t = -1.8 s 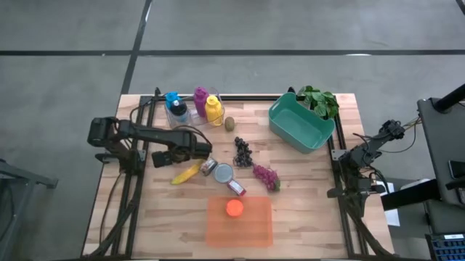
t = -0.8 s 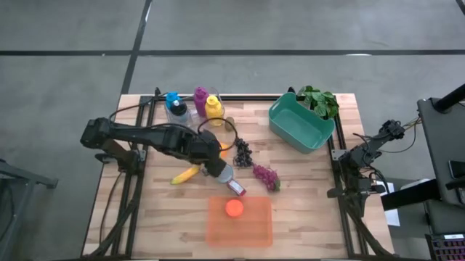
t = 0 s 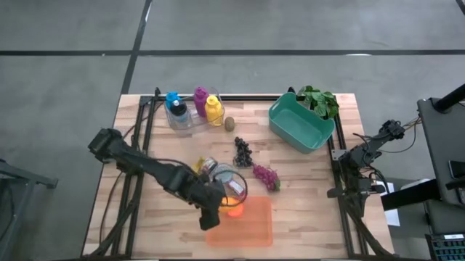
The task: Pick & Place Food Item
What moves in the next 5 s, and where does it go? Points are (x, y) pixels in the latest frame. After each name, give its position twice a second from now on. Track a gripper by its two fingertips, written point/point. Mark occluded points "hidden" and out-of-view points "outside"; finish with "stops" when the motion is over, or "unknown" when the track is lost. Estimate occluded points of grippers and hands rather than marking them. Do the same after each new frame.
orange-yellow mango: (225, 204) (229, 221) (230, 229) (229, 232) stops
robot's left gripper: (214, 204)/(216, 212) (224, 226)/(225, 234) (222, 224)/(227, 238) (222, 209)/(227, 224) (217, 167)/(226, 181) (193, 150)/(205, 160) (168, 142)/(182, 151) (160, 147)/(170, 156) (171, 165)/(180, 175) (174, 171)/(182, 180) (178, 173)/(184, 182)

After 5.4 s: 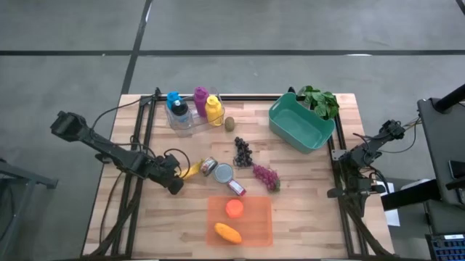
yellow banana: (187, 173) (187, 172) (182, 168) (189, 173) (205, 183) (221, 194) (232, 201) (243, 204) stops
round orange: (234, 208) (234, 208) (234, 208) (234, 208) (234, 208) (234, 208) (234, 208) (232, 209) (226, 213) (222, 215) (222, 215)
robot's left gripper: (177, 174)/(182, 181) (179, 178)/(181, 181) (171, 177)/(173, 181) (173, 168)/(175, 171) (194, 177)/(195, 181) (212, 197)/(213, 201) (221, 209)/(222, 214) (220, 206)/(223, 218) (219, 204)/(221, 216) (200, 172)/(203, 185) (190, 160)/(196, 170)

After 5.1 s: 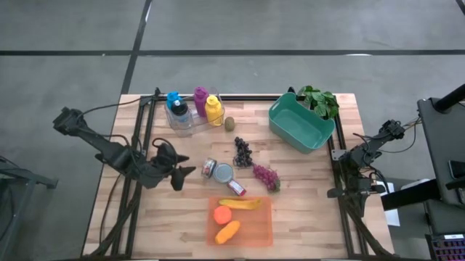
robot's left gripper: (190, 158)/(196, 168) (189, 150)/(196, 159) (177, 159)/(172, 174) (179, 141)/(178, 157) (184, 140)/(180, 156) (184, 137)/(180, 153) (185, 139)/(181, 154) stops

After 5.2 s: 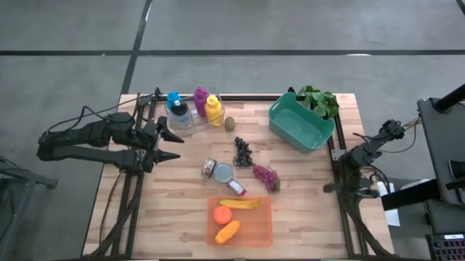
robot's right gripper: (353, 216)/(353, 216) (317, 198)/(317, 198) (333, 181)/(333, 181) (326, 126)/(326, 126) (313, 103)/(313, 103) (276, 100)/(276, 100) (242, 94)/(242, 94) (238, 97)/(238, 97) (231, 109)/(231, 109) (229, 117)/(230, 117) (228, 120)/(235, 117)

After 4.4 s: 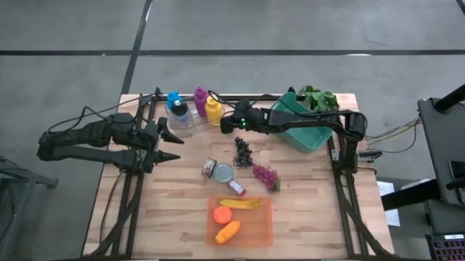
robot's right gripper: (230, 117)/(230, 117) (227, 121)/(233, 118) (228, 124)/(235, 121) (230, 129)/(240, 125) (227, 129)/(237, 124) (222, 130)/(235, 124) (224, 126)/(237, 120) stops

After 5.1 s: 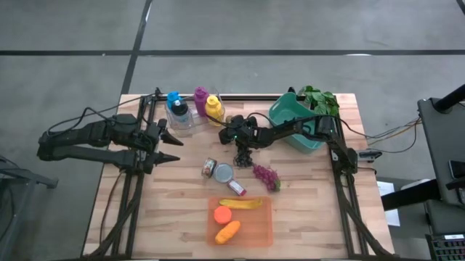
brown kiwi: (230, 124) (230, 122) (236, 125) (245, 134) (259, 162) (255, 195) (249, 215) (247, 221) (247, 224) (247, 231) (247, 231)
robot's right gripper: (227, 124)/(234, 121) (227, 123)/(234, 119) (232, 126)/(239, 121) (243, 138)/(247, 131) (259, 170)/(258, 160) (254, 204)/(252, 194) (249, 223)/(250, 214) (247, 227)/(249, 218) (247, 229)/(249, 214) (247, 222)/(250, 207) (256, 187)/(265, 176)

